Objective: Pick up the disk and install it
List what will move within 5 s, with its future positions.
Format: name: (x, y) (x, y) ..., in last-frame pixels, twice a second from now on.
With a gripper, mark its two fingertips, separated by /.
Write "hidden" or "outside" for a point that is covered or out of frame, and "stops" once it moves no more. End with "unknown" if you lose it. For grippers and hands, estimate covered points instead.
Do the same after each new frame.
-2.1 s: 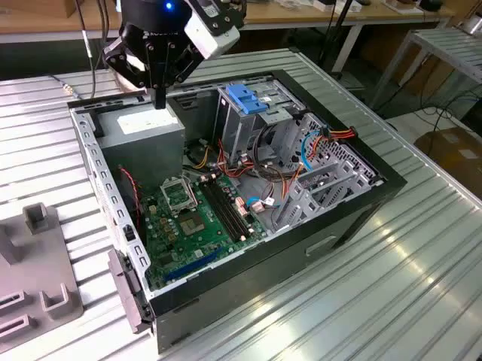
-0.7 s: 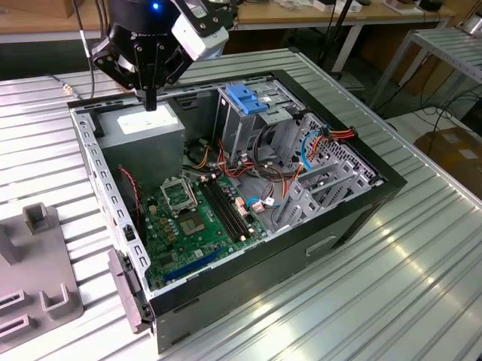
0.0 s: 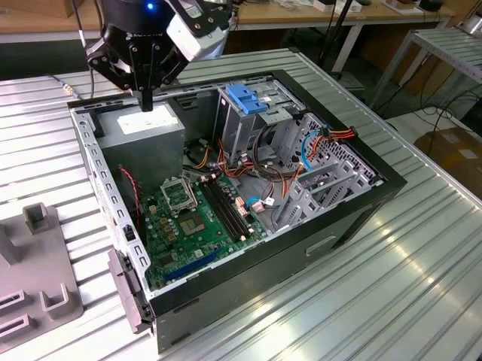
gripper: (150, 110)/(150, 110) (147, 111)/(147, 111) (144, 112)/(144, 112) (141, 112)/(141, 112) (138, 113)/(137, 113) (135, 114)/(134, 114) (132, 114)/(132, 114) (128, 115)/(128, 115) (126, 116)/(125, 116) (122, 117)/(121, 117) (117, 117)/(117, 117)

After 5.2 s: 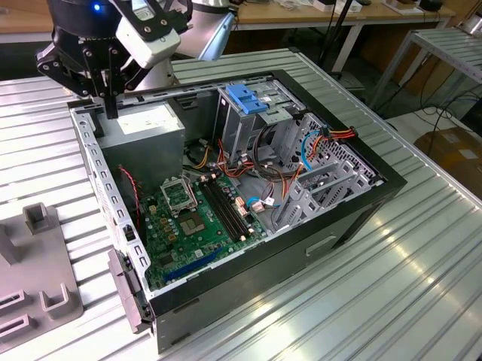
gripper: (116, 118)/(116, 118) (112, 119)/(112, 119) (109, 119)/(108, 119) (105, 120)/(105, 120) (96, 122)/(96, 122) (84, 122)/(83, 122) (70, 122)/(70, 122) (62, 123)/(62, 123) (52, 125)/(52, 125) (43, 126)/(43, 126) (34, 128)/(33, 128)

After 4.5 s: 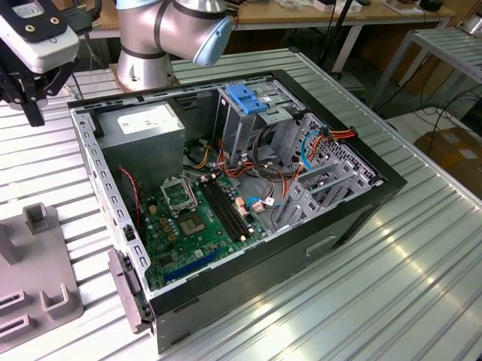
gripper: (43, 126)/(43, 126) (34, 128)/(33, 128) (21, 130)/(21, 130) (8, 132)/(8, 132) outside outside outside outside outside outside outside

